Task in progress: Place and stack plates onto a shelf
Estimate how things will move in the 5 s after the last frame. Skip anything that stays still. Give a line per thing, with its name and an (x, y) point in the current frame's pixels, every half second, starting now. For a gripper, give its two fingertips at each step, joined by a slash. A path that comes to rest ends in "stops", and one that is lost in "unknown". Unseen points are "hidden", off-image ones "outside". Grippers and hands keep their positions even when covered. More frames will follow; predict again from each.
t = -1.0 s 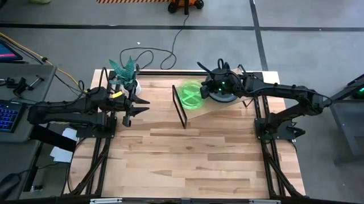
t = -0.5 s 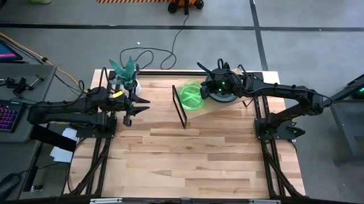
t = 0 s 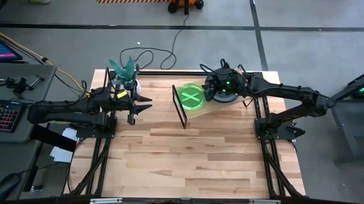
robot's left gripper: (152, 100)/(152, 105) (156, 99)/(156, 103) (149, 110)/(149, 110) (146, 122)/(146, 122) (143, 127)/(143, 127) (144, 128)/(144, 128) (144, 128)/(144, 128) (144, 128)/(144, 128) (143, 129)/(143, 129) (139, 138)/(139, 138) (138, 138)/(138, 138)
robot's right gripper: (201, 86)/(206, 82) (219, 100)/(223, 95) (227, 108)/(227, 107) (225, 112)/(225, 112) (225, 121)/(225, 121) stops

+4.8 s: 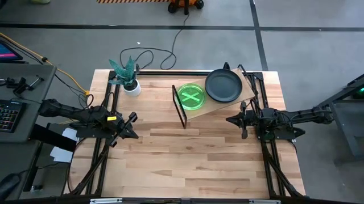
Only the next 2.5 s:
robot's left gripper: (139, 138)/(139, 138) (136, 133)/(136, 133) (143, 117)/(143, 117) stops

